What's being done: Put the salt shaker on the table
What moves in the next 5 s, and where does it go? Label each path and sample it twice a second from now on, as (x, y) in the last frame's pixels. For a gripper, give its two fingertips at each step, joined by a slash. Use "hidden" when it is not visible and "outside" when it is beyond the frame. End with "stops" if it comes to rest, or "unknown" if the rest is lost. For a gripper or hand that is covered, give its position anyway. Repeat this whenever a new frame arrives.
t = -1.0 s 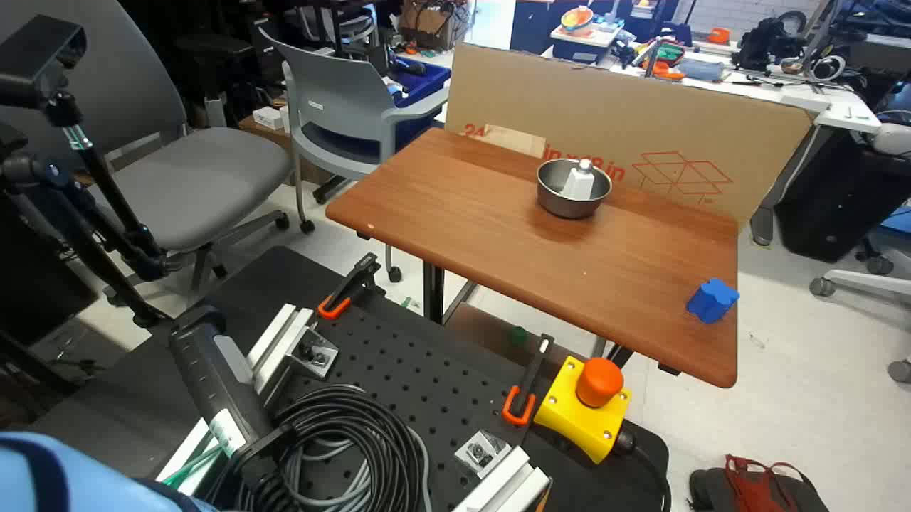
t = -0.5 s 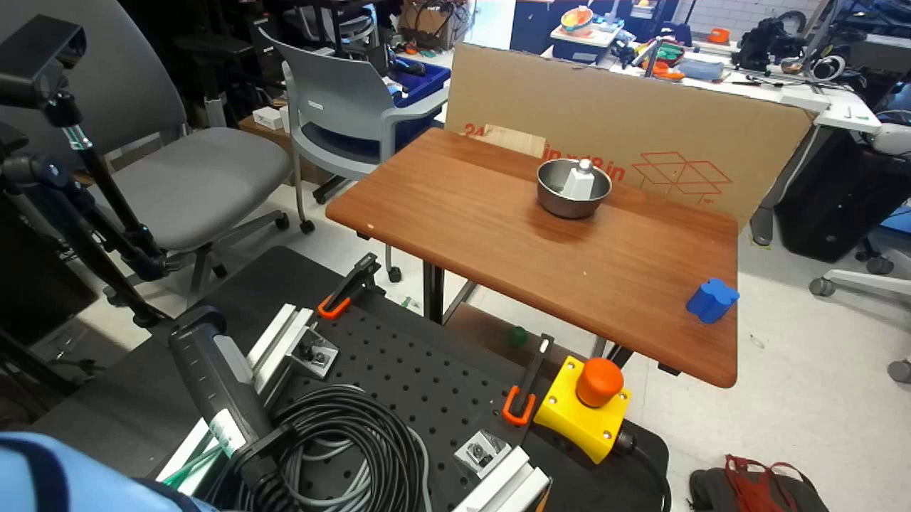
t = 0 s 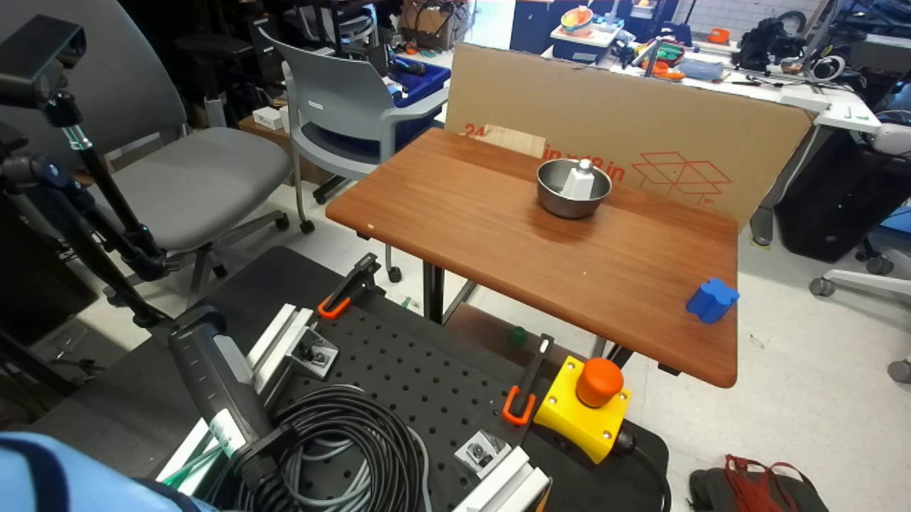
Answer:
white salt shaker: (576, 185) (576, 185) (576, 185) (576, 185) (576, 185) (577, 185) (580, 186) (583, 185) (580, 168) (574, 155) (573, 191)
gripper: outside outside (608, 63)/(538, 35) (611, 127)/(557, 100) (620, 145)/(571, 118) (620, 163)/(576, 137) (610, 180)/(578, 162) (596, 178)/(583, 171) (594, 154)/(580, 147) (593, 139)/(571, 133) (585, 172)/(561, 168)

